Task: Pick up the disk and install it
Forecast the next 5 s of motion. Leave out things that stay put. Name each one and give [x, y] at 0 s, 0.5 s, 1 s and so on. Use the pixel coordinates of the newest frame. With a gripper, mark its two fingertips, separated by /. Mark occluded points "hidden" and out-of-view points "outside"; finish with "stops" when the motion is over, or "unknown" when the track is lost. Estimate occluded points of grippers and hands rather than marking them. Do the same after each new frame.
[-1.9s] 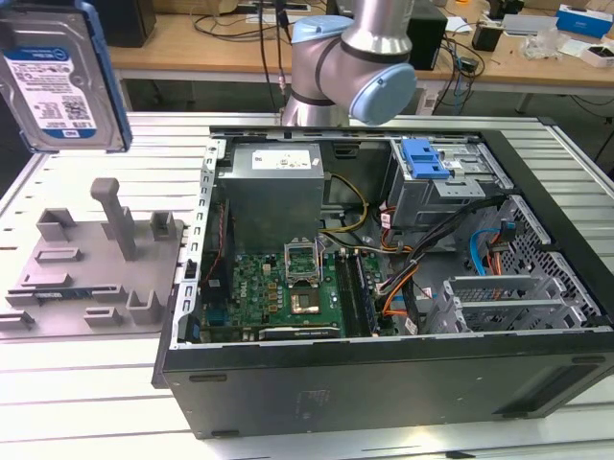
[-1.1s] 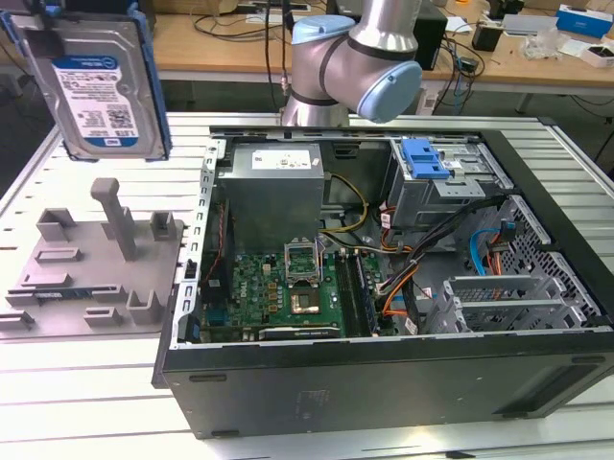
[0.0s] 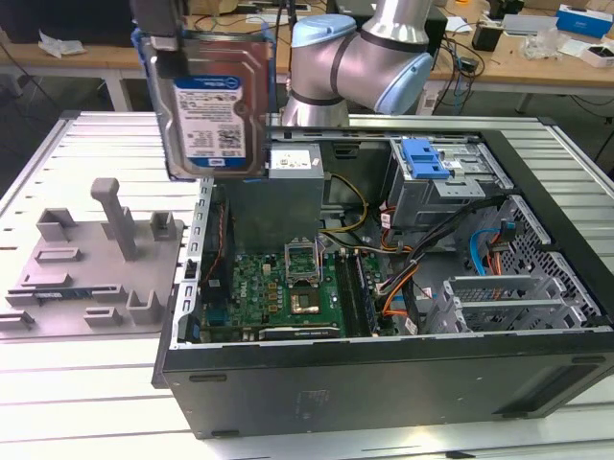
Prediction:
hard disk in blue caddy: [210, 108] [236, 114] [266, 121] [300, 130] [335, 135] [369, 140] [390, 143] [390, 143] [390, 143] [392, 145] [401, 158]
gripper: [175, 61]/[170, 74] [206, 68]/[202, 81] [230, 74]/[228, 88] [265, 81]/[265, 96] [299, 87]/[302, 102] [339, 91]/[344, 106] [359, 93]/[365, 108] [359, 93]/[365, 108] [359, 93]/[365, 108] [359, 93]/[366, 108] [368, 103]/[375, 119]

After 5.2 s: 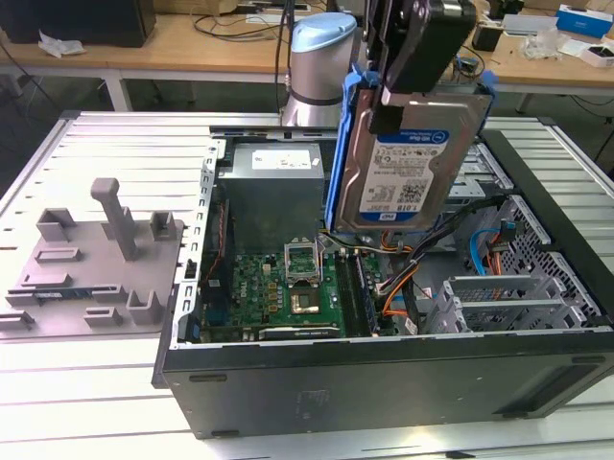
hard disk in blue caddy: [405, 163] [417, 174] [429, 183] [443, 189] [456, 195] [473, 201] [502, 203] [533, 205] [551, 205] [558, 205] [563, 205]
gripper: [371, 109]/[379, 126] [379, 121]/[387, 140] [392, 128]/[401, 148] [404, 134]/[414, 154] [422, 144]/[433, 164] [439, 147]/[451, 168] [471, 150]/[485, 172] [498, 151]/[514, 172] [524, 151]/[542, 172] [537, 152]/[555, 172] [537, 152]/[555, 173]

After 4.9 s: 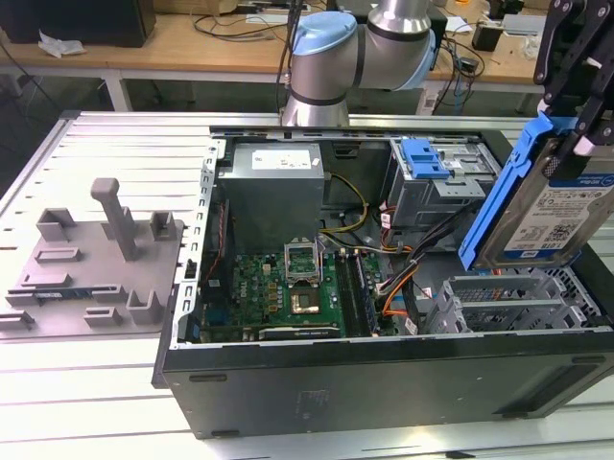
hard disk in blue caddy: [563, 205] [563, 206] [563, 206] [562, 208] [562, 211] [560, 215] [558, 221] [557, 223] [556, 225] stops
gripper: [537, 152]/[555, 173] [537, 152]/[555, 173] [536, 152]/[555, 173] [536, 154]/[554, 175] [535, 157]/[553, 179] [533, 162]/[551, 183] [532, 168]/[550, 189] [531, 170]/[548, 192] [529, 172]/[547, 194] [528, 175]/[545, 197] [527, 177]/[544, 199]

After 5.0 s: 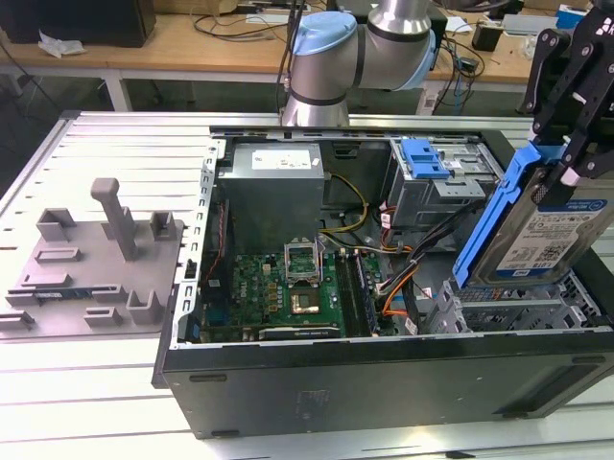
hard disk in blue caddy: [554, 229] [552, 232] [551, 234] [550, 237] [549, 239] [546, 243] [544, 248] [538, 257] [528, 271] [495, 307] [483, 321]
gripper: [527, 177]/[544, 199] [528, 179]/[545, 201] [527, 182]/[544, 204] [526, 184]/[542, 206] [524, 188]/[540, 210] [522, 192]/[538, 214] [518, 199]/[533, 221] [514, 206]/[529, 228] [509, 218]/[523, 241] [504, 228]/[520, 254] [501, 222]/[525, 260]

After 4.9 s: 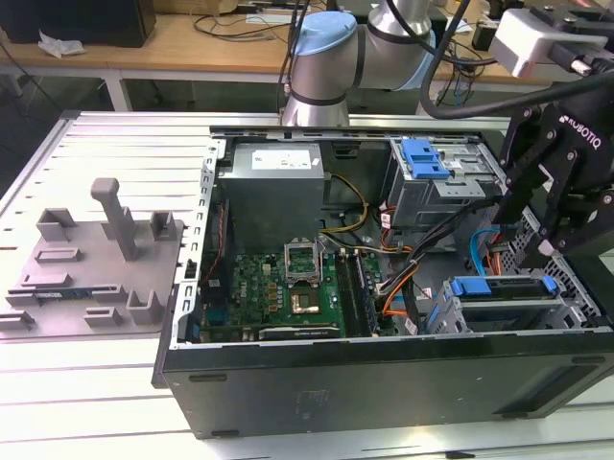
gripper: [502, 223]/[523, 259] [501, 222]/[525, 260] [501, 222]/[525, 260] [501, 221]/[525, 260] [497, 214]/[519, 251] [486, 197]/[508, 230] [493, 206]/[519, 234] [495, 208]/[517, 236] [500, 215]/[525, 240] [497, 206]/[523, 226] [493, 191]/[515, 207]

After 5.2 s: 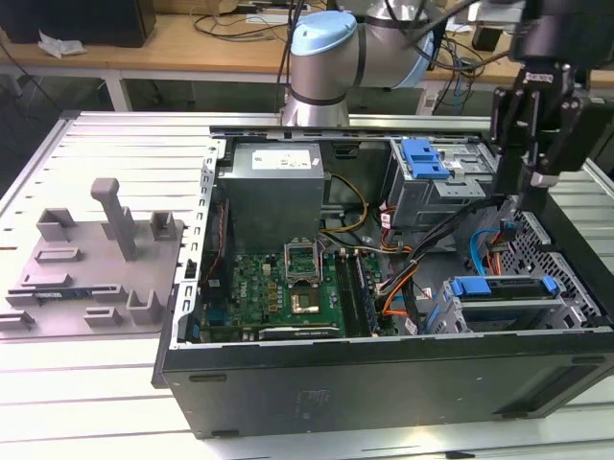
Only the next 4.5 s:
gripper: [500, 192]/[523, 208] [523, 197]/[548, 212] [530, 196]/[555, 211] [527, 199]/[550, 213] [515, 200]/[536, 212] [513, 198]/[529, 206] [511, 205]/[524, 213] [509, 212]/[522, 219] [507, 216]/[520, 223] [505, 217]/[518, 224]

